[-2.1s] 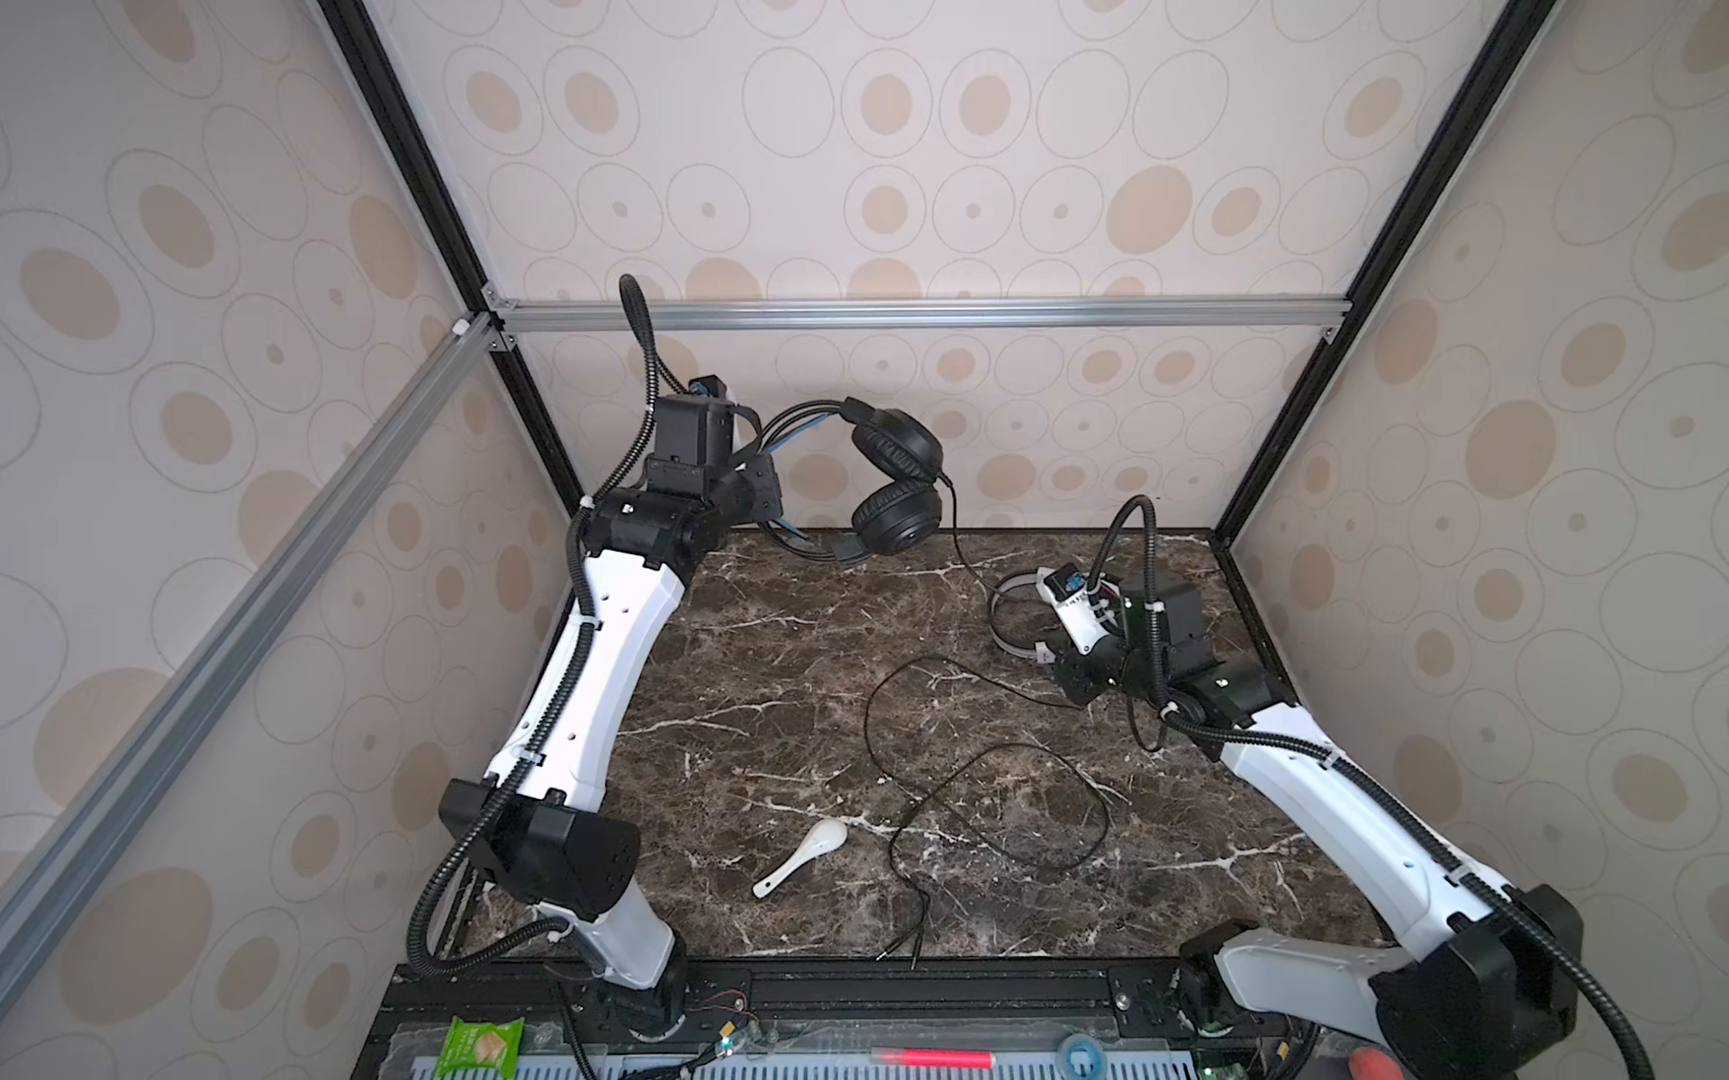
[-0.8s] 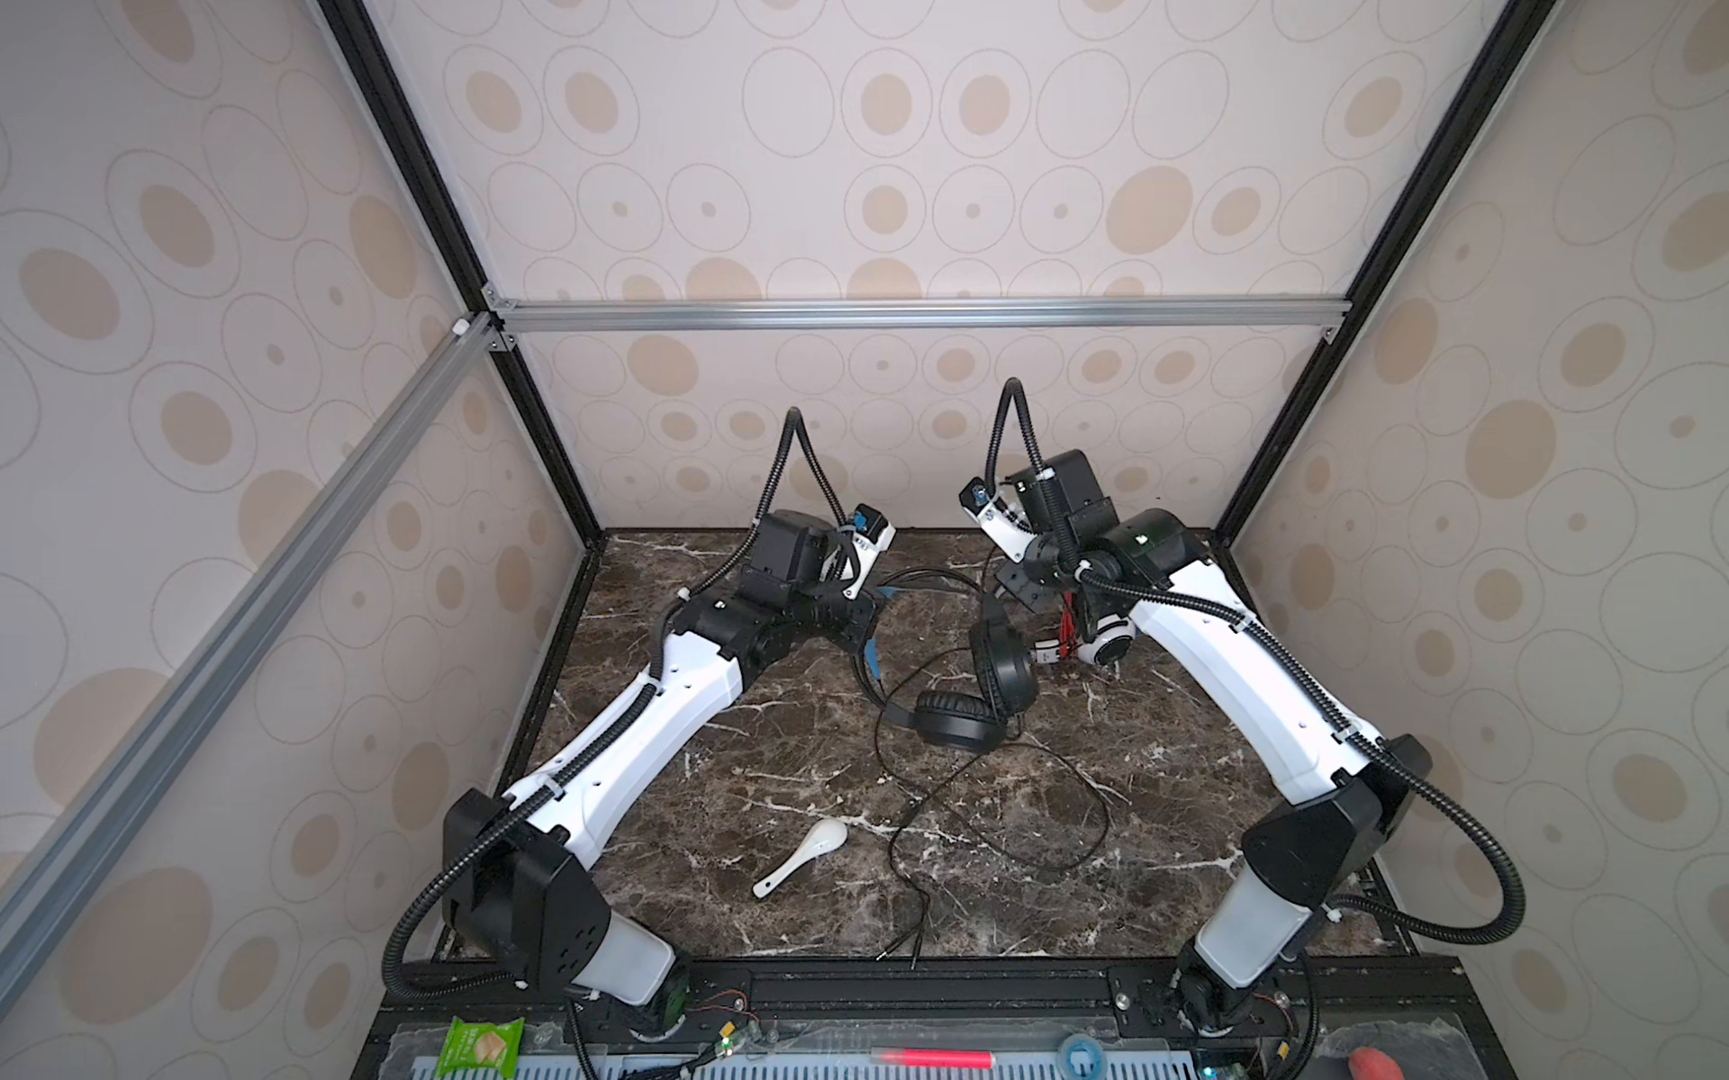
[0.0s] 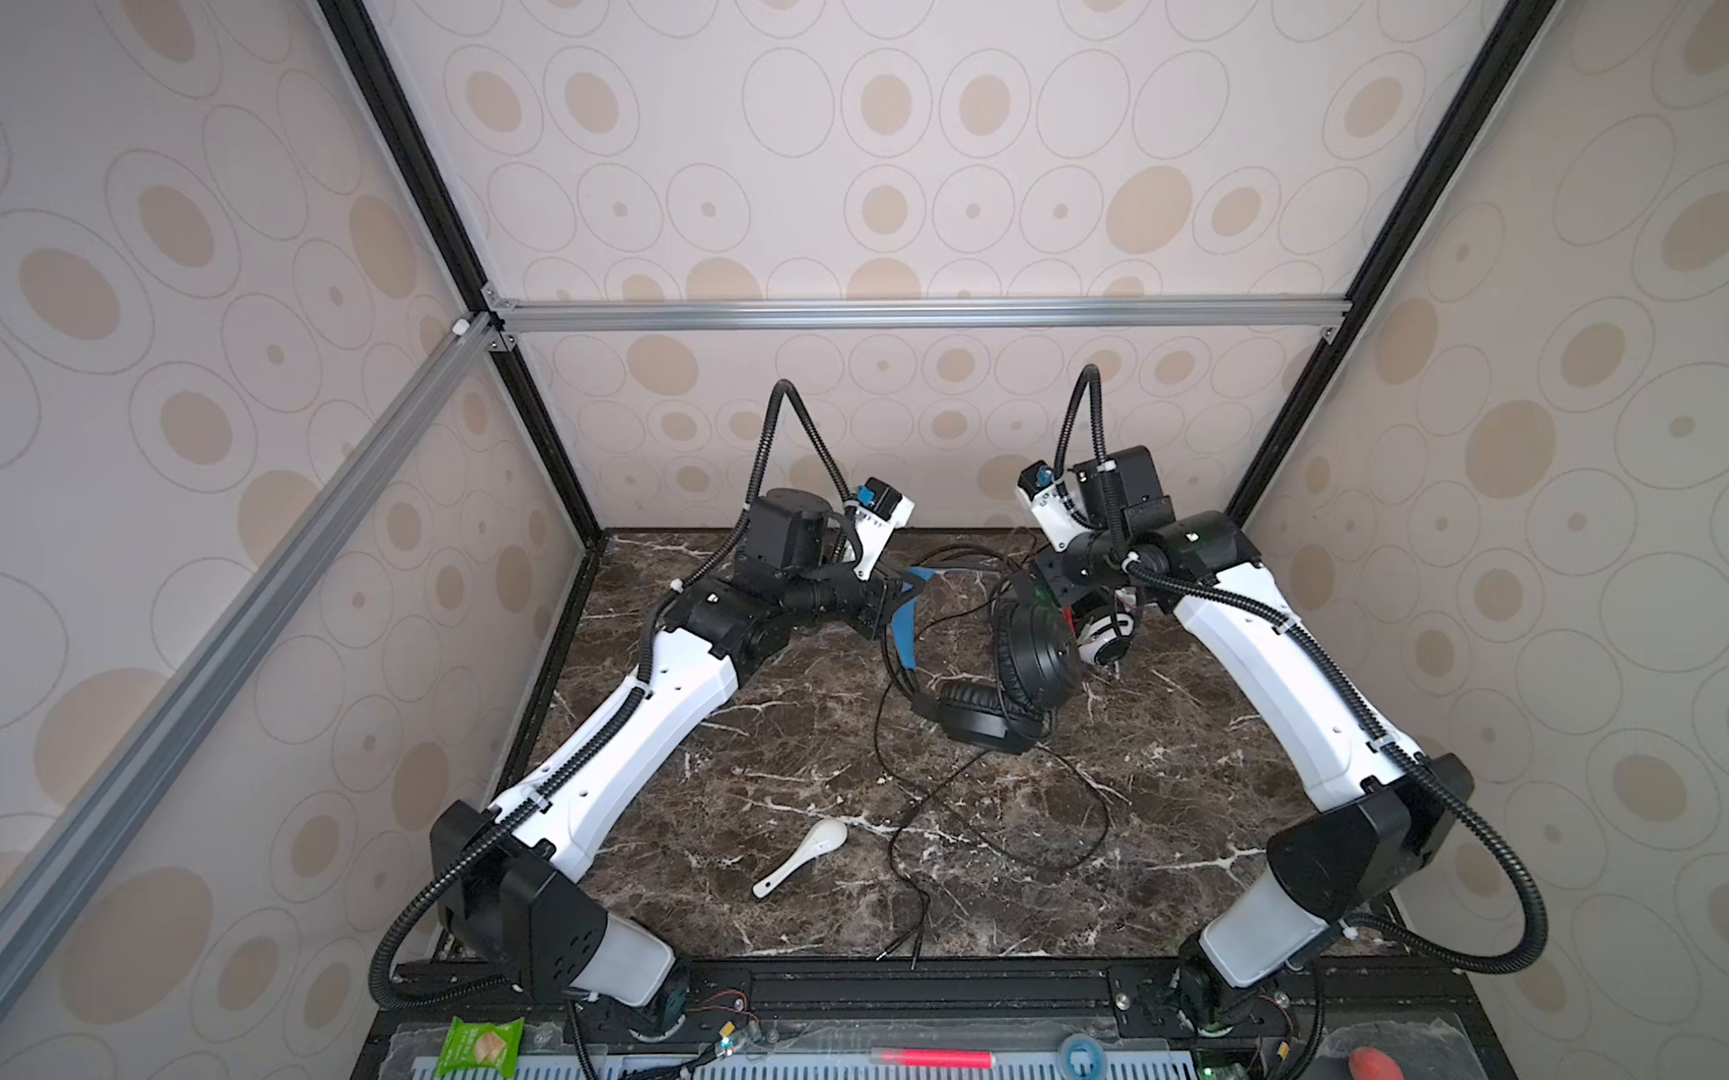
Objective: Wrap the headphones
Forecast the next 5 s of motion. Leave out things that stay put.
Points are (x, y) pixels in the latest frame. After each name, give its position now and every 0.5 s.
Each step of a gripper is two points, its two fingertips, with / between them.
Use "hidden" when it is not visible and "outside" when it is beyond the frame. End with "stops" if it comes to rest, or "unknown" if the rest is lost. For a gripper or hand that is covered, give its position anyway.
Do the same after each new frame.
black wired headphones: (991, 656) (1008, 591) (1026, 546) (1017, 511) (1002, 479) (986, 447) (944, 427) (922, 445) (912, 504) (927, 596) (916, 619)
left gripper: (905, 591)/(910, 602) (918, 516)/(921, 526) (930, 473)/(932, 484) (915, 464)/(920, 474) (893, 463)/(901, 472) (872, 462)/(882, 470) (840, 461)/(853, 468) (835, 479)/(848, 483) (840, 516)/(854, 519) (862, 577)/(876, 580) (848, 591)/(862, 596)
right gripper: (1037, 572)/(1043, 567) (1056, 586)/(1062, 580) (1041, 608)/(1046, 603) (1022, 620)/(1028, 615) (1003, 629)/(1009, 624) (984, 638)/(990, 633) (973, 682)/(978, 677) (964, 698)/(970, 693) (963, 681)/(968, 676) (959, 661)/(964, 656) (973, 660)/(978, 655)

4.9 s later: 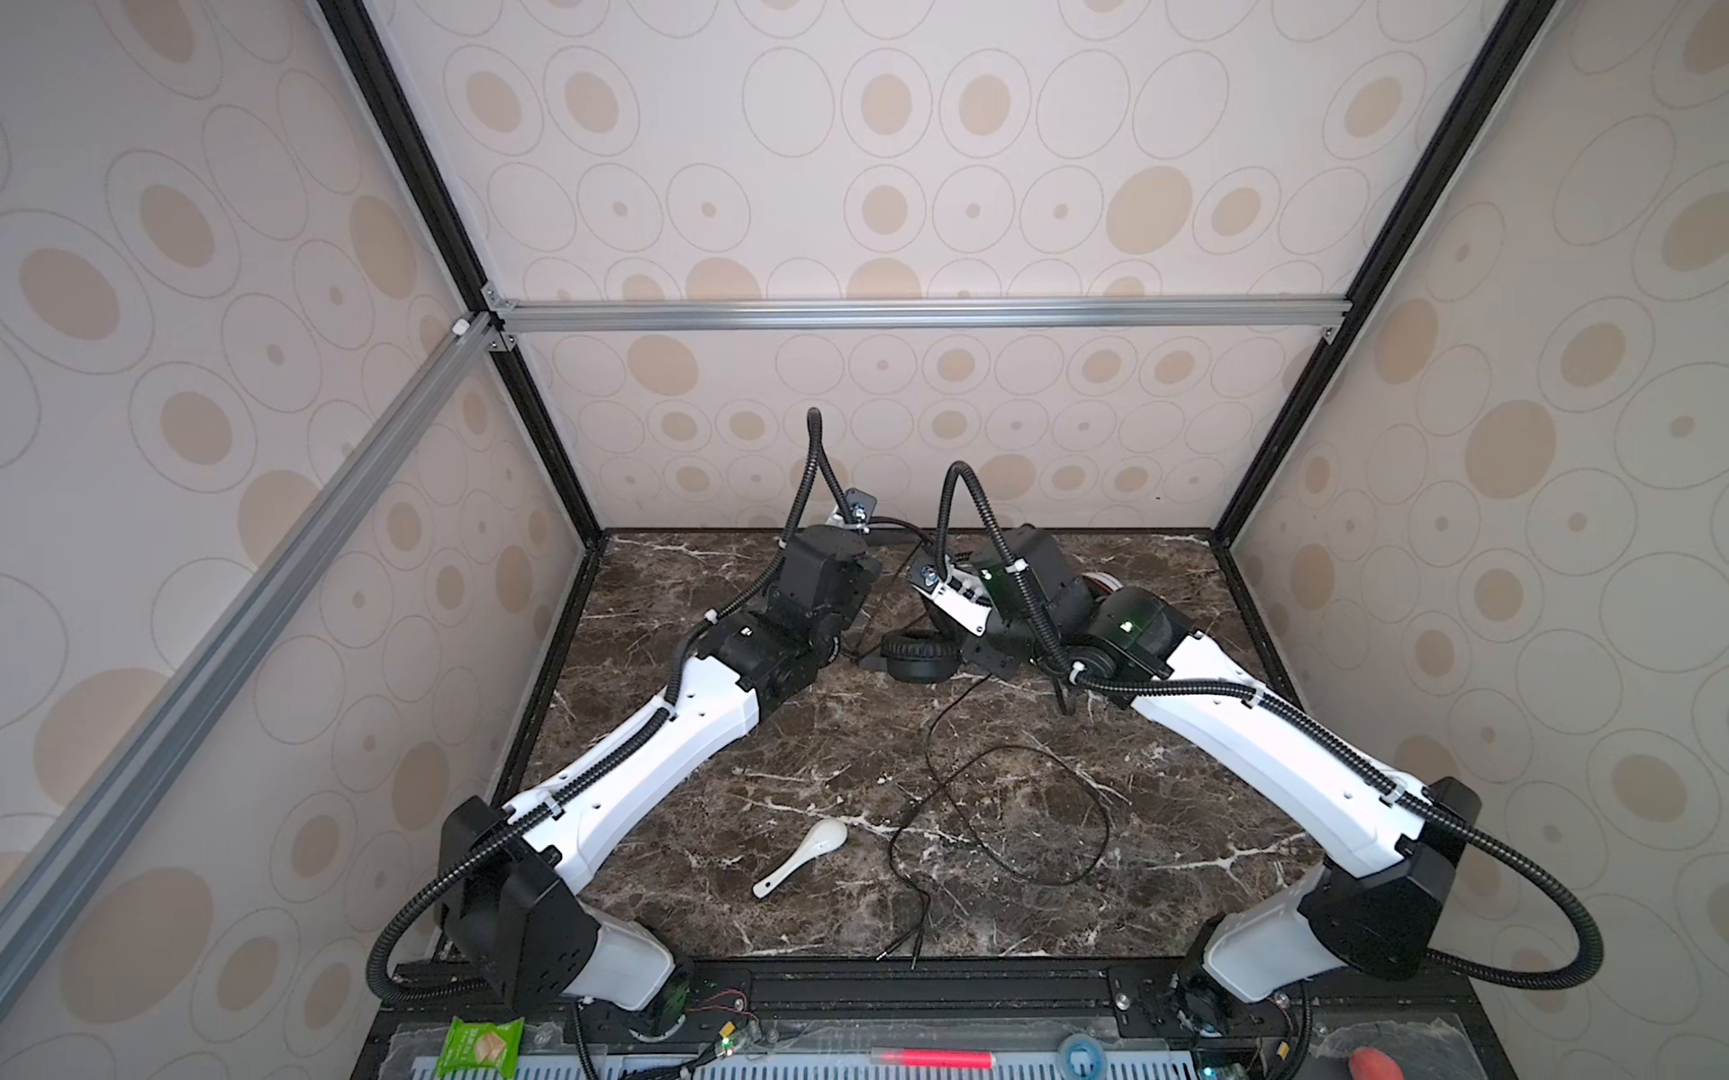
black wired headphones: (916, 610) (916, 655) (922, 682) (941, 685) (956, 677) (964, 666) (973, 656) (973, 651) (973, 651) (970, 648) (1001, 585)
left gripper: (848, 586)/(862, 591) (848, 611)/(862, 616) (850, 624)/(863, 631) (857, 620)/(869, 630) (866, 609)/(876, 620) (873, 597)/(883, 608) (881, 586)/(889, 597) (881, 583)/(889, 594) (878, 586)/(886, 597) (875, 580)/(883, 591) (899, 511)/(904, 522)
right gripper: (973, 659)/(978, 653) (975, 665)/(980, 659) (985, 659)/(990, 653) (1029, 645)/(1034, 640) (1054, 647)/(1059, 641) (1054, 658)/(1059, 653) (1054, 670)/(1059, 664) (1056, 629)/(1062, 624) (1043, 586)/(1048, 580) (1054, 586)/(1059, 580) (1055, 599)/(1061, 594)

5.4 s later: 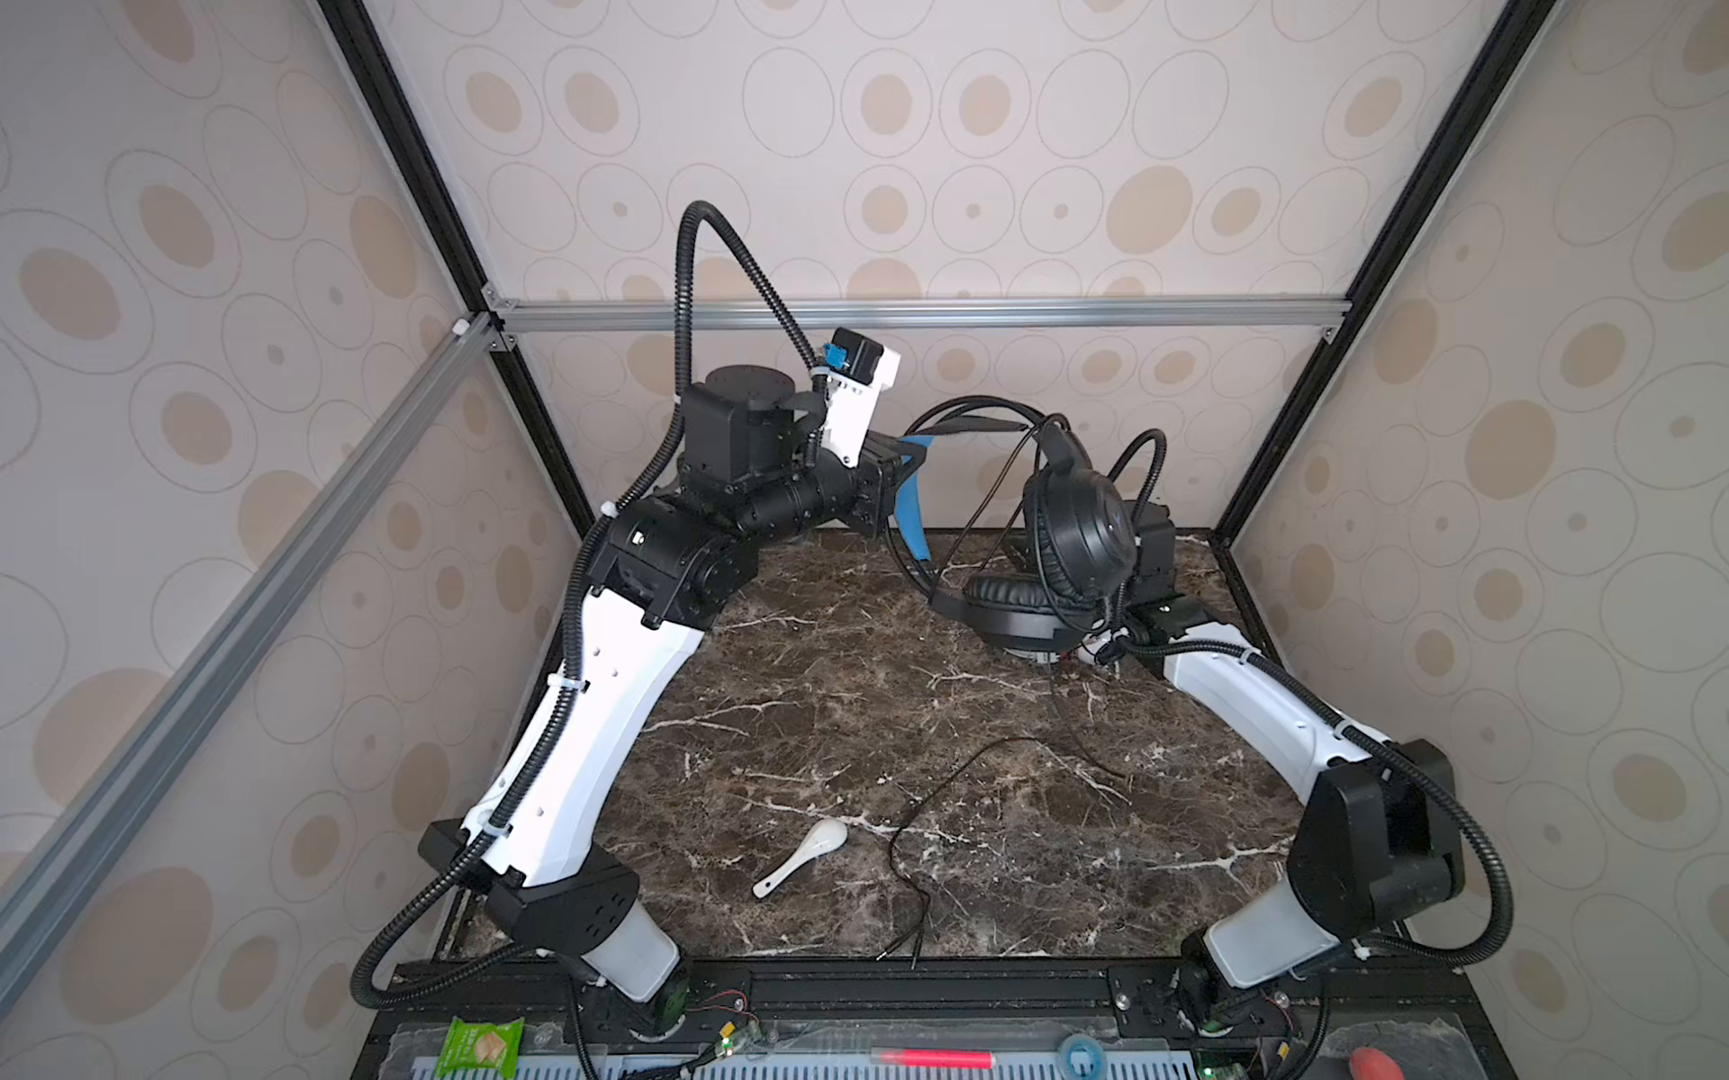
black wired headphones: (1027, 535) (1035, 454) (1010, 391) (982, 396) (954, 401) (940, 466) (927, 540) (915, 607) (920, 658) (932, 678) (939, 679)
left gripper: (918, 456)/(921, 467) (913, 402)/(918, 413) (883, 400)/(891, 410) (872, 418)/(883, 426) (861, 436)/(874, 442) (856, 493)/(870, 496) (856, 543)/(870, 545) (845, 584)/(859, 589) (842, 616)/(856, 623) (848, 628)/(862, 636) (853, 626)/(864, 636)
right gripper: (1056, 610)/(1062, 605) (1024, 624)/(1029, 618) (997, 640)/(1002, 634) (988, 667)/(994, 661) (980, 694)/(985, 688) (982, 702)/(987, 697) (989, 682)/(994, 677) (990, 661)/(995, 656) (990, 647)/(996, 642) (994, 633)/(1000, 628) (1003, 617)/(1009, 612)

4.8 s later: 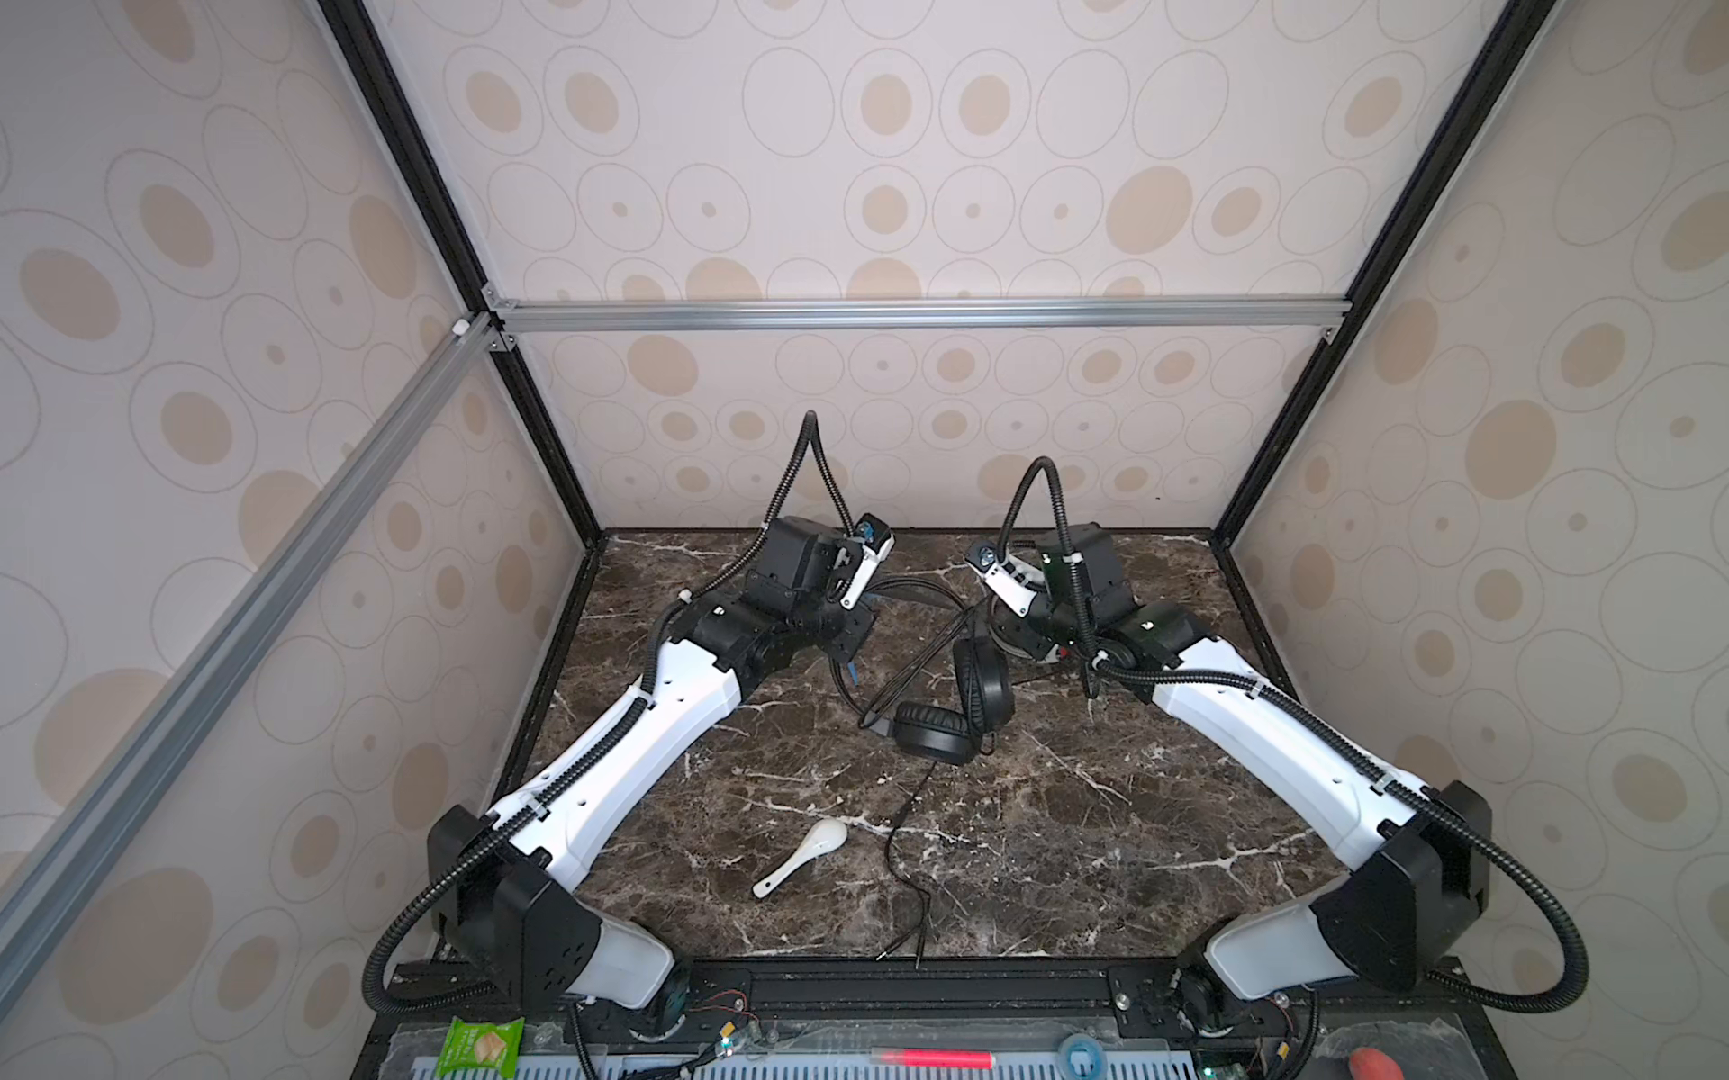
black wired headphones: (937, 680) (952, 654) (989, 583) (1013, 538) (1038, 492) (1038, 461) (999, 405) (970, 395) (943, 397) (914, 431) (904, 509)
left gripper: (851, 629)/(864, 637) (862, 596)/(871, 607) (886, 513)/(891, 524) (907, 468)/(911, 478) (928, 422)/(931, 433) (925, 404)/(929, 415) (877, 400)/(884, 411) (858, 415)/(868, 423) (845, 434)/(858, 440) (830, 465)/(843, 469) (834, 514)/(848, 517)
right gripper: (997, 624)/(1002, 618) (1014, 609)/(1019, 603) (1032, 597)/(1037, 591) (1026, 608)/(1031, 602) (1020, 619)/(1025, 613) (1000, 625)/(1006, 620) (991, 646)/(996, 641) (984, 670)/(990, 665) (979, 694)/(984, 689) (963, 708)/(968, 703) (959, 682)/(964, 677)

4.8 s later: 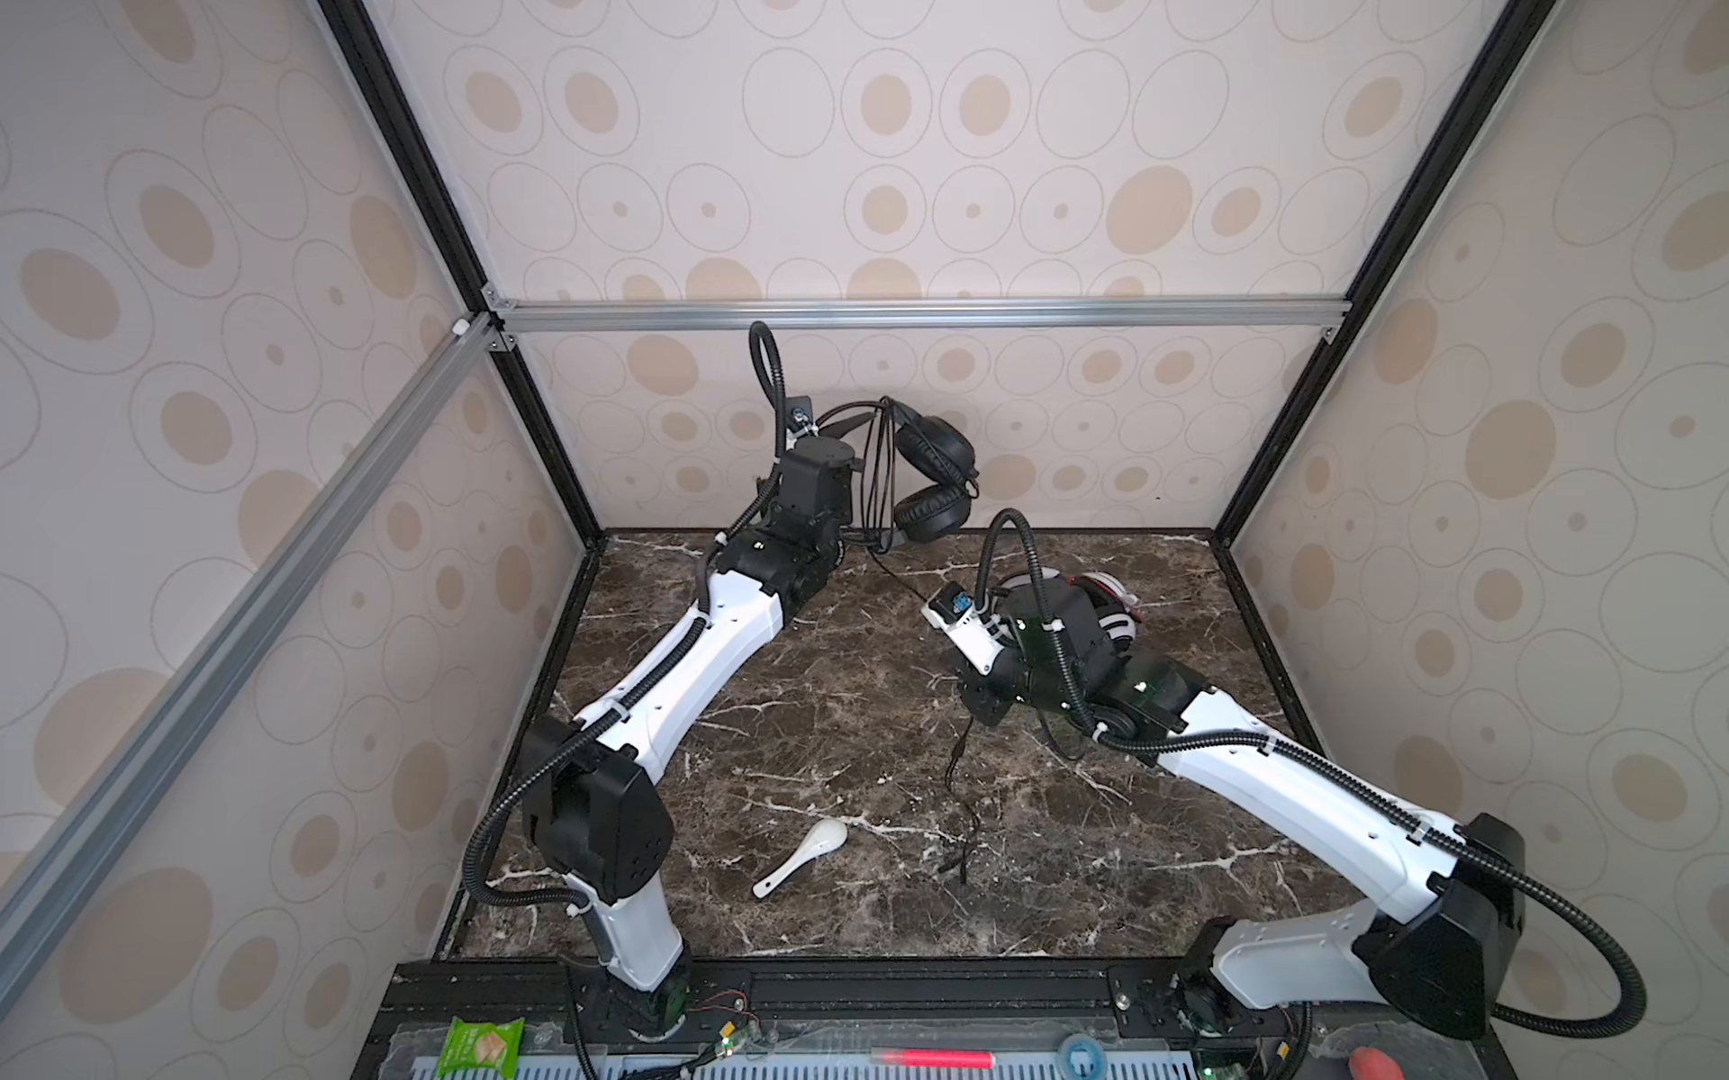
black wired headphones: (900, 478) (910, 556) (915, 622) (933, 647) (944, 646) (956, 630) (983, 581) (1005, 549) (1006, 534) (1008, 526) (1010, 521)
left gripper: (829, 497)/(843, 499) (842, 540)/(856, 543) (834, 585)/(848, 590) (845, 600)/(856, 608) (853, 596)/(863, 606) (860, 570)/(869, 581) (881, 508)/(887, 519) (895, 473)/(901, 484) (895, 463)/(900, 474) stops
right gripper: (959, 697)/(964, 691) (959, 661)/(964, 656) (975, 628)/(980, 622) (991, 604)/(996, 598) (1003, 593)/(1008, 588) (1031, 583)/(1036, 577) (1059, 600)/(1064, 595) (1062, 619)/(1068, 613) (1060, 639)/(1065, 633) (1046, 656)/(1051, 651) (1040, 653)/(1046, 648)

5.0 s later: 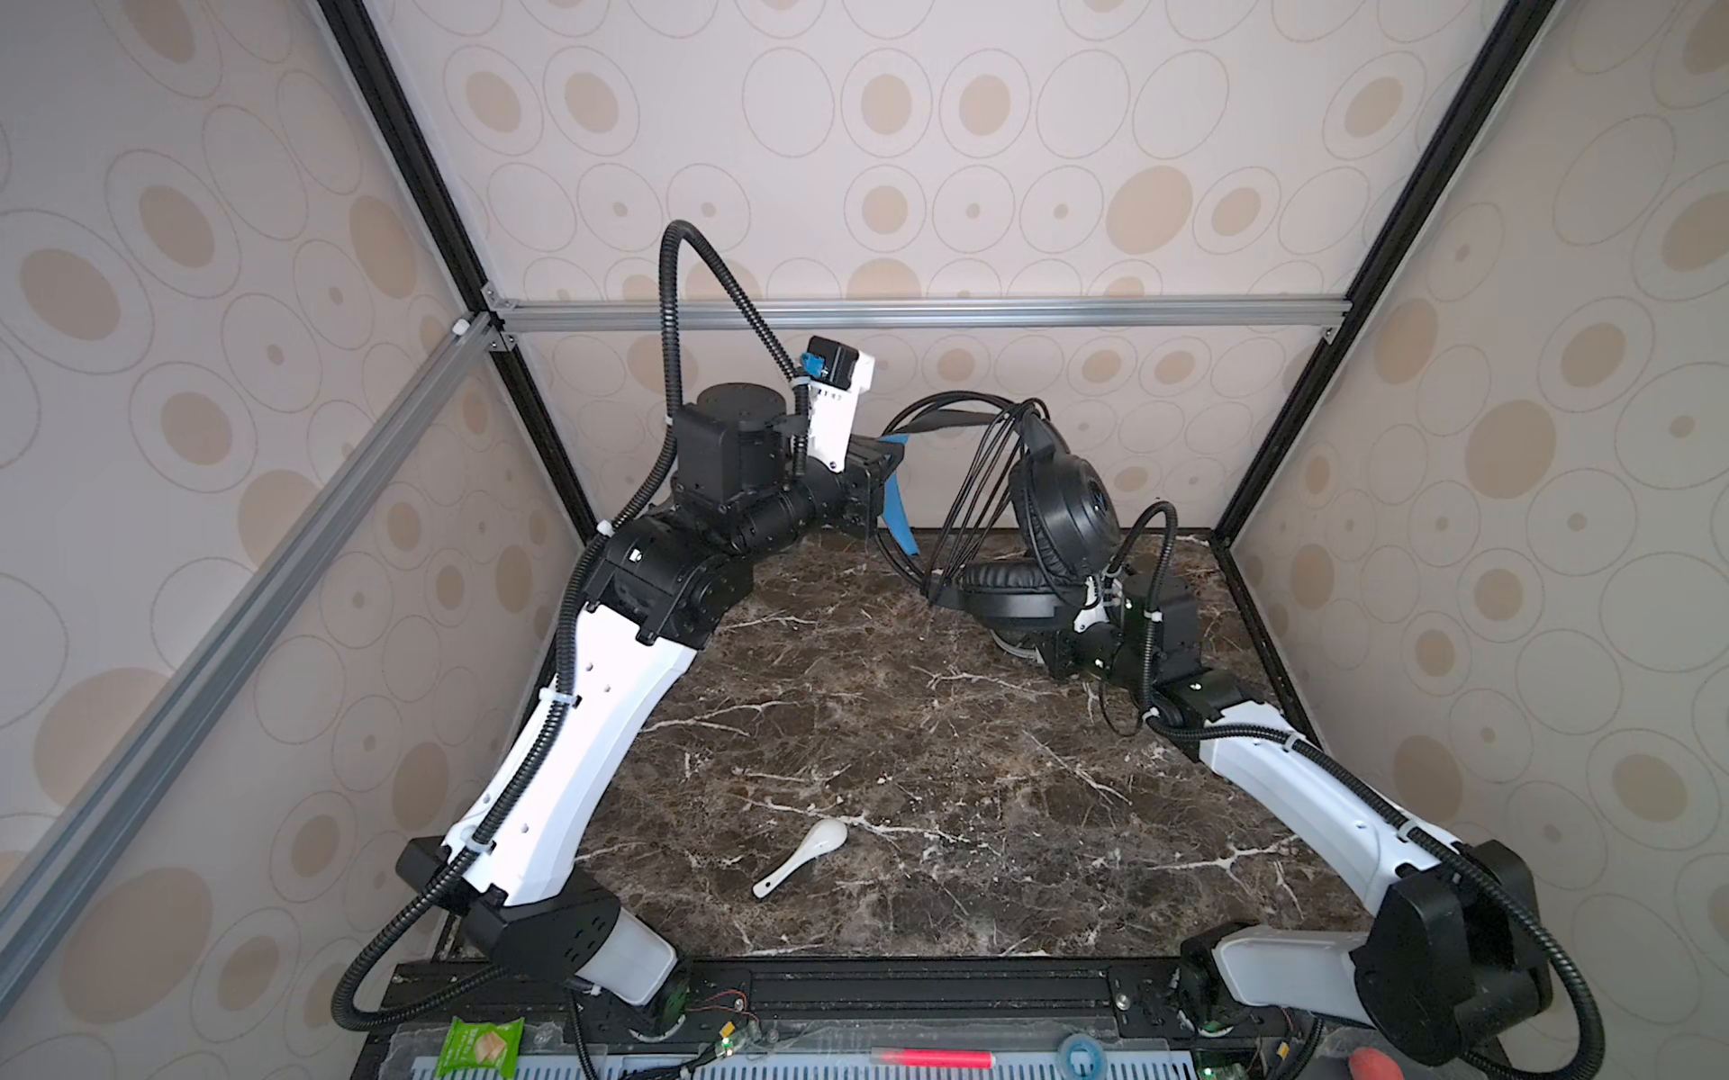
black wired headphones: (1010, 521) (1013, 483) (1006, 452) (1000, 421) (991, 439) (983, 464) (984, 470) (988, 472) (978, 508) (960, 578) (952, 598)
left gripper: (894, 454)/(900, 464) (891, 448)/(897, 459) (889, 452)/(897, 462) (886, 456)/(897, 464) (892, 471)/(904, 478) (897, 491)/(910, 497) (894, 499)/(908, 505) (898, 497)/(912, 503) (896, 520)/(910, 524) (886, 571)/(899, 574) (877, 588)/(891, 592)
right gripper: (1040, 653)/(1046, 648) (1037, 651)/(1043, 645) (1032, 659)/(1037, 653) (1027, 667)/(1032, 661) (1013, 685)/(1019, 680) (1000, 699)/(1008, 691) (980, 702)/(1001, 681) (962, 704)/(988, 682) (951, 672)/(978, 653) (946, 639)/(971, 621) (959, 606)/(983, 590)

